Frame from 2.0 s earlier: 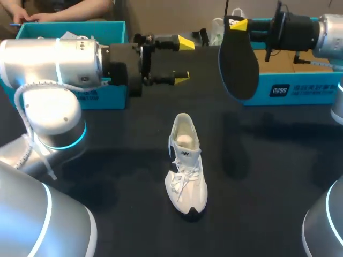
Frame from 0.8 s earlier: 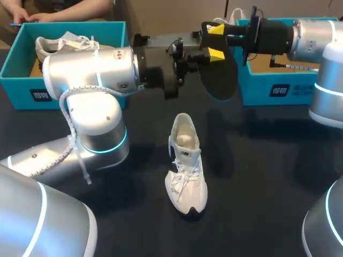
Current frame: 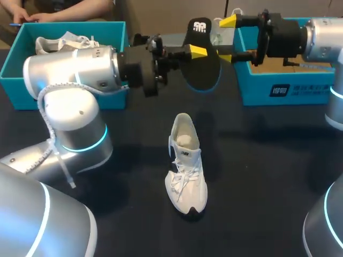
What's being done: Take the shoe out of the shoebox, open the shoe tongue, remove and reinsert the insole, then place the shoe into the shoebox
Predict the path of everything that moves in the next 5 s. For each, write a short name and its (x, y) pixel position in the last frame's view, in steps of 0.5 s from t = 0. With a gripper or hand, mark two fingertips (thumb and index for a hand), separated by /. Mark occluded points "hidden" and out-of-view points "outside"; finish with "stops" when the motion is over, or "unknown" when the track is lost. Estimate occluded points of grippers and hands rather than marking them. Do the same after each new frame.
black and blue insole: (200, 56) (182, 60) (174, 63) (178, 59) (181, 56) (183, 54) (184, 53) (185, 59) (188, 68) (193, 76) (201, 79)
robot's left gripper: (207, 54)/(207, 56) (188, 59)/(188, 61) (180, 61)/(180, 63) (185, 60)/(185, 62) (187, 56)/(187, 58) (188, 55)/(188, 57) (190, 53)/(190, 54) (191, 59)/(191, 60) (192, 60)/(192, 59) (198, 62)/(199, 61) (204, 65)/(204, 63)
robot's right gripper: (219, 27)/(217, 51) (234, 32)/(233, 60) (249, 40)/(245, 67) stops

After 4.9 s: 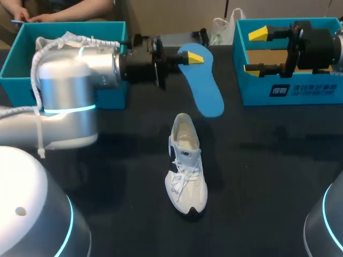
robot's right gripper: (248, 40)/(244, 68) (245, 44)/(245, 70) (231, 36)/(243, 62) (227, 35)/(246, 61) (214, 41)/(240, 57) (193, 39)/(227, 48) (186, 44)/(224, 46) (182, 46)/(221, 44) (182, 46)/(220, 44) (179, 44)/(218, 42) (189, 39)/(227, 42)

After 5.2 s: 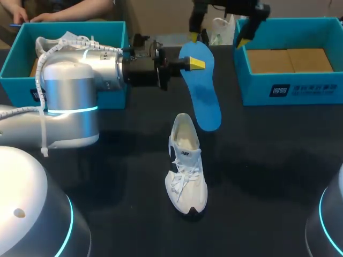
black and blue insole: (200, 84) (200, 84) (200, 84) (200, 84) (200, 84) (200, 84) (201, 84) (196, 75) (192, 60) (190, 50) (189, 47)
robot's left gripper: (204, 68)/(204, 66) (204, 68)/(204, 66) (204, 68)/(204, 66) (204, 68)/(204, 66) (204, 68)/(204, 66) (204, 68)/(204, 66) (204, 68)/(204, 66) (199, 64)/(199, 64) (197, 53)/(197, 53) (195, 53)/(194, 54) (194, 50)/(194, 52)
robot's right gripper: (196, 42)/(234, 47) (212, 46)/(246, 54) (223, 51)/(252, 63) (229, 57)/(250, 72) (232, 59)/(242, 77) (238, 63)/(239, 84) (241, 60)/(240, 81) stops

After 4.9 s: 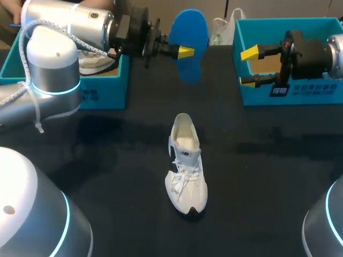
black and blue insole: (189, 46) (188, 51) (188, 55) (189, 60) (190, 65) (198, 66) (208, 63) (214, 63) (216, 63) stops
robot's left gripper: (194, 50)/(194, 52) (195, 49)/(195, 51) (195, 59)/(195, 61) (192, 66)/(192, 67) (193, 70)/(193, 72) (204, 68)/(204, 70) (213, 65)/(213, 66) (219, 65)/(219, 66) (220, 64)/(219, 66) (217, 59)/(216, 67) (201, 47)/(198, 71)
robot's right gripper: (241, 59)/(240, 81) (241, 59)/(240, 81) (241, 59)/(240, 81) (241, 59)/(240, 80) (235, 62)/(235, 84) (220, 64)/(219, 82) (214, 70)/(214, 79) (211, 72)/(211, 78) (210, 75)/(210, 76) (209, 74)/(208, 75) (213, 74)/(213, 75)

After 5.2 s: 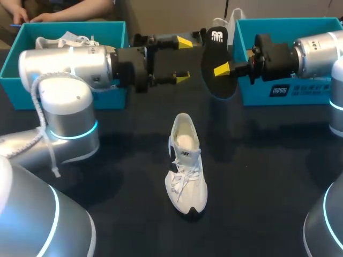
black and blue insole: (219, 64) (217, 55) (215, 47) (213, 42) (213, 42) (210, 47) (201, 60) (196, 68) (194, 72) (190, 81) (186, 85)
robot's left gripper: (192, 47)/(189, 73) (175, 49)/(173, 81) (168, 61)/(166, 93) (170, 62)/(166, 92) (171, 61)/(166, 91) (166, 78)/(161, 105) (164, 101)/(158, 127) (164, 116)/(158, 140) (166, 127)/(161, 152) stops
robot's right gripper: (214, 75)/(214, 75) (213, 69)/(213, 69) (209, 64)/(209, 64) (208, 63)/(208, 63) (208, 63)/(208, 64) (207, 67)/(207, 67) (196, 88)/(196, 88) (192, 92)/(192, 92) (191, 97)/(191, 96) (184, 106)/(184, 106) (179, 113)/(179, 112)

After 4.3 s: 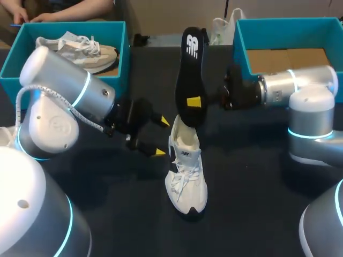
black and blue insole: (191, 79) (187, 84) (183, 88) (181, 90) (182, 95) (184, 99) (184, 105) (183, 111) (184, 113) (184, 115) (184, 119)
hand on the left: (28, 22)/(19, 25) (29, 21)/(19, 24) (29, 19)/(19, 24) (23, 12)/(18, 22) (15, 8)/(13, 21) (13, 7)/(14, 23) stops
hand on the right: (30, 21)/(36, 24) (29, 19)/(35, 23) (28, 18)/(34, 23) (26, 11)/(30, 17) outside outside outside outside outside outside outside
robot's right gripper: (187, 103)/(187, 102) (181, 110)/(181, 110) (178, 113)/(177, 113) (177, 113)/(177, 112) (177, 116)/(177, 116) (180, 120)/(179, 120) (180, 126)/(180, 125) (178, 135)/(178, 135) (179, 140)/(179, 140) (180, 137)/(180, 135) (180, 128)/(180, 126)

